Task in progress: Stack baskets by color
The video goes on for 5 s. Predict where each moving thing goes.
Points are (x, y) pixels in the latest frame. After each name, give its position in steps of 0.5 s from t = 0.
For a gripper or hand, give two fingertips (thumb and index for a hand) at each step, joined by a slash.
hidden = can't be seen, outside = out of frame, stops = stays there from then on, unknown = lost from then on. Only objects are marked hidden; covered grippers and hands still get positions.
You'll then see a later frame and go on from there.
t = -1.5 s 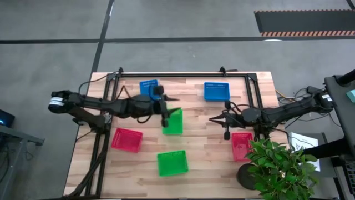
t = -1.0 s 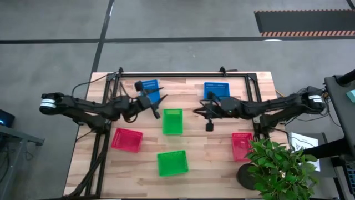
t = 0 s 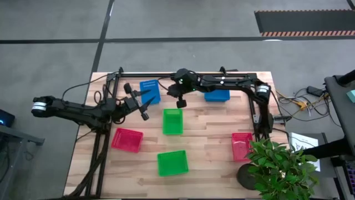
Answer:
blue plastic basket: (150, 92) (150, 92) (150, 92) (150, 92) (151, 92) (152, 87) (162, 82) (186, 81) (205, 85) (216, 89) (218, 89)
human hand on the left: outside outside outside outside outside outside (44, 113)/(51, 119) (75, 46)/(79, 54) (103, 19)/(107, 25) (113, 6)/(115, 9) outside
robot's left gripper: (151, 89)/(154, 95) (149, 91)/(152, 97) (143, 86)/(147, 91) (143, 86)/(147, 91) (143, 86)/(147, 91) (143, 86)/(147, 91) (143, 86)/(147, 91) (141, 85)/(145, 90) stops
robot's right gripper: (167, 93)/(167, 93) (163, 87)/(163, 87) (163, 88)/(159, 85) (161, 91)/(156, 89) (160, 92)/(157, 91) (159, 93)/(159, 93) (163, 81)/(163, 81) (183, 86)/(183, 86) (199, 91)/(199, 91) (214, 96)/(214, 96) (213, 95)/(213, 95)

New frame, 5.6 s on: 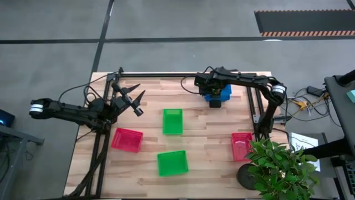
robot's left gripper: (139, 84)/(144, 89) (139, 84)/(143, 89) (139, 84)/(144, 89) (139, 84)/(144, 89) (140, 84)/(144, 89) (140, 83)/(144, 89) (150, 90)/(153, 94) (168, 99)/(170, 103) (177, 106)/(181, 109) (183, 117)/(188, 119) (181, 118)/(186, 120)
robot's right gripper: (214, 94)/(214, 94) (213, 95)/(213, 95) (214, 96)/(214, 93) (214, 95)/(214, 94) (202, 104)/(202, 104) (186, 118)/(186, 118) (190, 120)/(190, 120) (200, 116)/(200, 116) (210, 114)/(210, 114) stops

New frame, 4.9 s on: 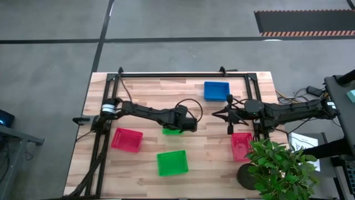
green plastic basket: (172, 122) (172, 122) (174, 119) (180, 115) (183, 128) (179, 147) (174, 154) (172, 155) (171, 158) stops
robot's left gripper: (181, 118)/(186, 120) (181, 120)/(185, 121) (183, 121)/(183, 121) (185, 121)/(185, 121) (187, 134)/(187, 134) (181, 159)/(181, 159) (176, 166)/(176, 166) (177, 167)/(177, 167) (175, 170)/(175, 170) (175, 169)/(175, 170) (175, 167)/(176, 173)

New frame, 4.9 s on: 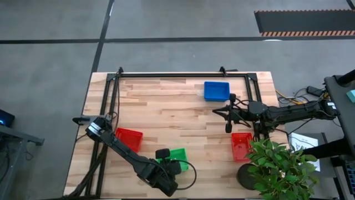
robot's left gripper: (175, 167)/(176, 172) (175, 163)/(176, 169) (174, 163)/(176, 169) (174, 166)/(174, 169) (175, 168)/(175, 168) (175, 167)/(176, 170) (174, 155)/(174, 162) (177, 135)/(177, 140) (176, 125)/(176, 130) (176, 123)/(176, 128) (176, 123)/(176, 127)
robot's right gripper: (212, 111)/(212, 111) (212, 111)/(212, 111) (212, 111)/(212, 111) (212, 111)/(212, 111) (212, 111)/(212, 111) (212, 111)/(212, 111) (212, 111)/(212, 111) (211, 123)/(211, 123) (210, 135)/(210, 135) (223, 145)/(223, 145) (239, 148)/(241, 146)

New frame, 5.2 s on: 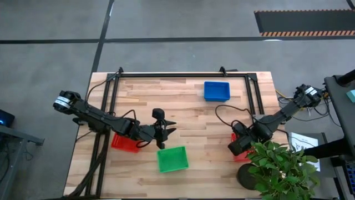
red plastic basket: (242, 147) (242, 147) (242, 142) (228, 137) (213, 133) (202, 133) (203, 143) stops
robot's left gripper: (176, 123)/(176, 127) (178, 120)/(178, 125) (180, 117)/(181, 122) (183, 119)/(184, 124) (185, 128)/(185, 133) (187, 130)/(186, 139) (195, 139)/(191, 147) (196, 143)/(192, 149) (194, 145)/(194, 145) (193, 146)/(193, 146) (193, 142)/(193, 142)
robot's right gripper: (238, 147)/(243, 143) (232, 150)/(237, 145) (232, 145)/(233, 144) (227, 138)/(227, 138) (210, 132)/(210, 132) (207, 145)/(207, 145) (209, 154)/(209, 154) (209, 154)/(209, 154) (209, 154)/(208, 153) (213, 151)/(208, 147) (214, 148)/(209, 143)

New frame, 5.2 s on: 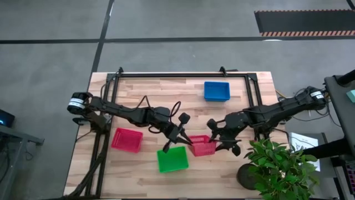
red plastic basket: (201, 145) (197, 145) (195, 137) (186, 129) (164, 130) (139, 134) (128, 136) (126, 137) (128, 139) (131, 141) (131, 141)
robot's left gripper: (193, 142)/(193, 142) (190, 146)/(190, 146) (188, 142)/(188, 142) (182, 137)/(182, 137) (156, 139)/(156, 139) (135, 144)/(135, 144) (128, 148)/(128, 148) (129, 150)/(129, 150) (130, 150)/(130, 150) (134, 148)/(134, 153) (148, 140)/(147, 145)
robot's right gripper: (211, 150)/(206, 144) (206, 143)/(202, 137) (206, 136)/(203, 128) (205, 129)/(203, 121) (205, 121)/(204, 113) (205, 122)/(204, 113) (205, 122)/(204, 114) (205, 123)/(204, 114) stops

